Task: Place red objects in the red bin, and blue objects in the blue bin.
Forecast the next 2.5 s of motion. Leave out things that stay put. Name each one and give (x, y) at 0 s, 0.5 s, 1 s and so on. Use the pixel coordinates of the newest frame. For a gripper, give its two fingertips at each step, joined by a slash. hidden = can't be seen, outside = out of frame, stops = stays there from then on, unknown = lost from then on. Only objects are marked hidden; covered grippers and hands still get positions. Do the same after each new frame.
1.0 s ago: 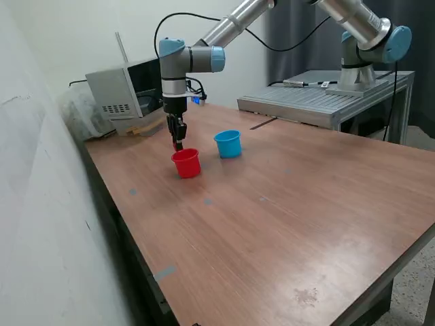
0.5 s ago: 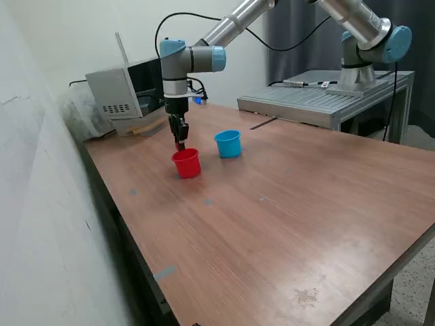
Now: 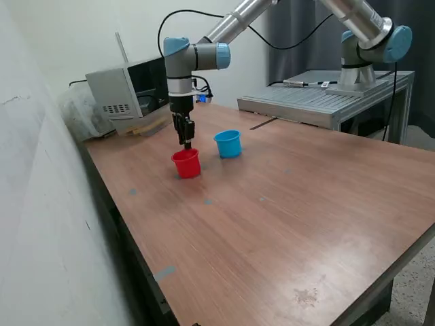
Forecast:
gripper: (185, 148)/(185, 148) (186, 132)/(196, 139) (230, 76)/(247, 78) (284, 20)/(309, 16) (316, 10)/(344, 5) (332, 11)/(360, 6)

